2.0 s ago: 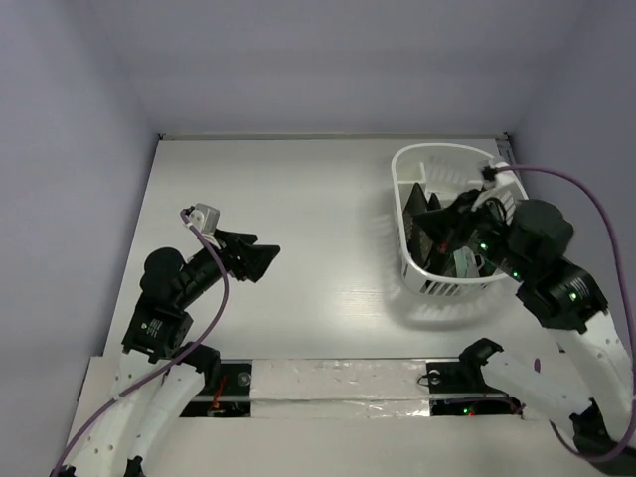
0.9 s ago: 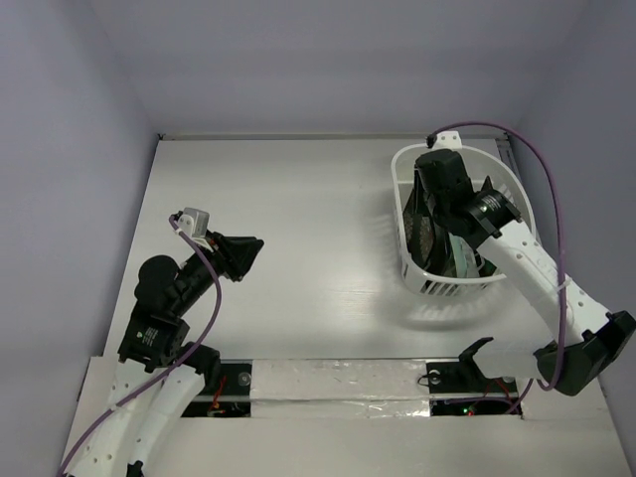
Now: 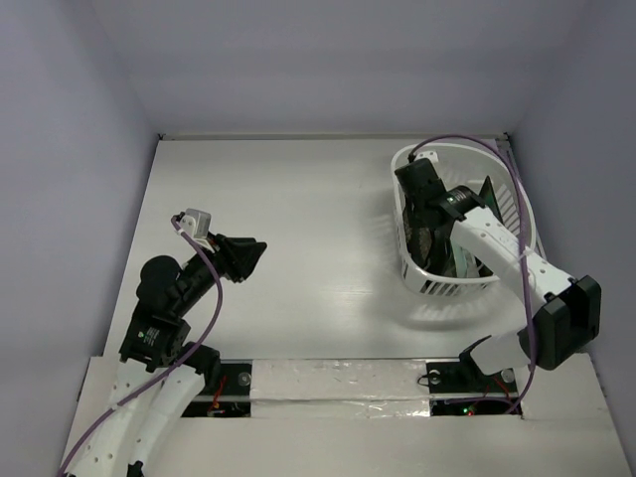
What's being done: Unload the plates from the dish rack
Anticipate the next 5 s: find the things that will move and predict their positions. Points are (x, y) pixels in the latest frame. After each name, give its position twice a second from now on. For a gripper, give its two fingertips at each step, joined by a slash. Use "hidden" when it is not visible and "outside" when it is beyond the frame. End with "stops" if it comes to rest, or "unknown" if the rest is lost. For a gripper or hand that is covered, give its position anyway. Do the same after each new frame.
black floral square plate: (418, 227) (418, 227) (420, 217) (413, 195) (346, 193) (280, 221) (253, 228) (247, 234) stops
right gripper: (409, 216)/(428, 216) (414, 218)/(423, 218) (416, 206)/(424, 206) (417, 183)/(424, 185) (367, 185)/(372, 192) (298, 213)/(303, 219) (271, 223)/(275, 229) (261, 223)/(270, 236) (259, 221)/(275, 238) (282, 213)/(290, 229) (365, 197)/(387, 201)

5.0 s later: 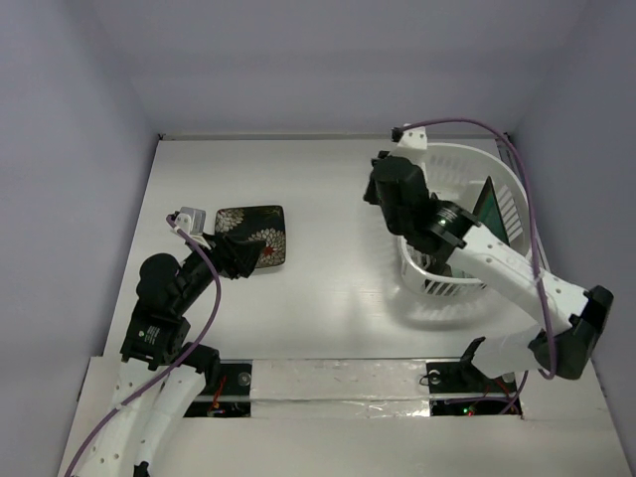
black floral square plate: (436, 235) (436, 235) (436, 235) (437, 234) (437, 232) (437, 223) (445, 207) (406, 187) (317, 198) (273, 216) (257, 229)
right gripper: (366, 197)/(388, 201) (410, 218)/(442, 218) (417, 227)/(442, 227) (425, 227)/(440, 227) (432, 224)/(440, 224) (434, 212)/(442, 212) (457, 193)/(464, 195) (436, 181)/(441, 188) (344, 186)/(349, 194) (297, 203)/(302, 210) (280, 216)/(285, 222)

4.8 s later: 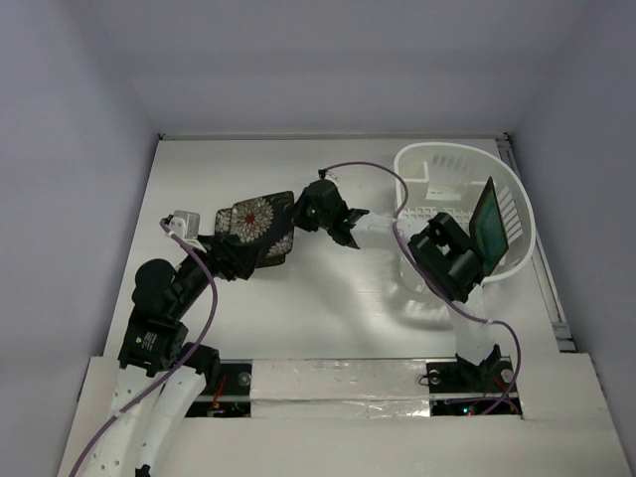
black floral square plate: (261, 227) (249, 232) stops
pale green rectangular plate: (450, 242) (450, 242) (450, 242) (450, 242) (450, 242) (450, 242) (450, 242) (451, 241) (452, 238) (452, 229) (437, 187)
right gripper: (285, 214)/(290, 221) (273, 219)/(278, 225) (265, 219)/(279, 230) (265, 217)/(282, 222) (368, 206)/(390, 211) (421, 221)/(451, 225) (423, 240)/(457, 240) (431, 243)/(459, 242) (441, 239)/(457, 239) (444, 225)/(455, 225) (436, 190)/(446, 191)

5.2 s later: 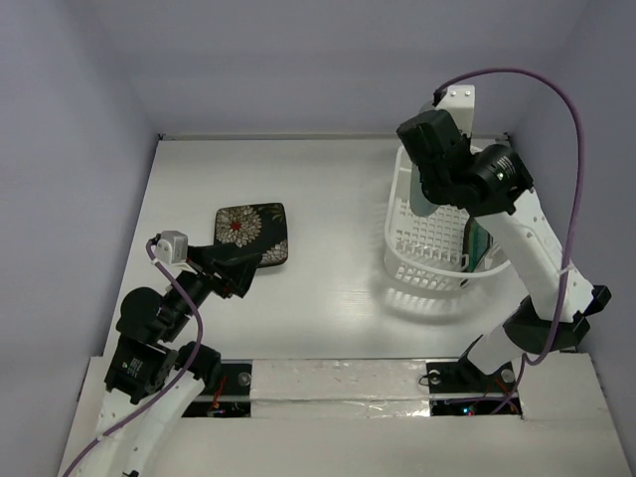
pale green rectangular plate: (426, 161) (333, 220) (315, 244) (314, 262) (319, 267) stops
right gripper: (430, 171)/(439, 173) (341, 221)/(347, 227) (323, 245)/(329, 251) (323, 261)/(329, 267) (324, 267)/(332, 273) (326, 267)/(341, 274) (348, 244)/(362, 250) (475, 207)/(499, 213) (469, 209)/(496, 213) (470, 214)/(492, 217) (475, 216)/(486, 218)

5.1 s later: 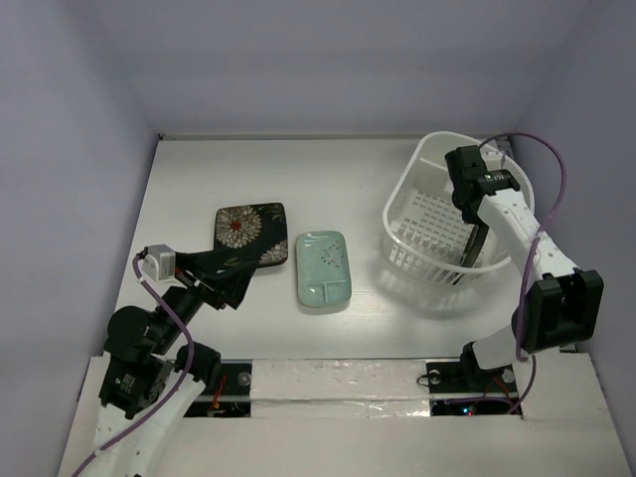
teal square plate with brown rim: (480, 225) (485, 221) (490, 161) (396, 165) (275, 202) (251, 215) (248, 225) (251, 229) stops
left gripper: (257, 262)/(234, 250) (257, 262)/(234, 250) (257, 260)/(234, 248) (253, 254)/(228, 243) (246, 251)/(221, 241) (248, 249)/(220, 241) (248, 248)/(219, 241) (249, 248)/(219, 241) (249, 247)/(219, 241) (250, 246)/(219, 241) (253, 241)/(219, 238)
right gripper: (476, 216)/(485, 218) (480, 215)/(489, 217) (500, 171)/(507, 176) (420, 167)/(426, 176) (296, 196)/(302, 202) (273, 208)/(279, 214) (267, 217)/(276, 225) (264, 218)/(280, 229) (266, 223)/(287, 230) (300, 205)/(319, 216) (391, 184)/(419, 223)

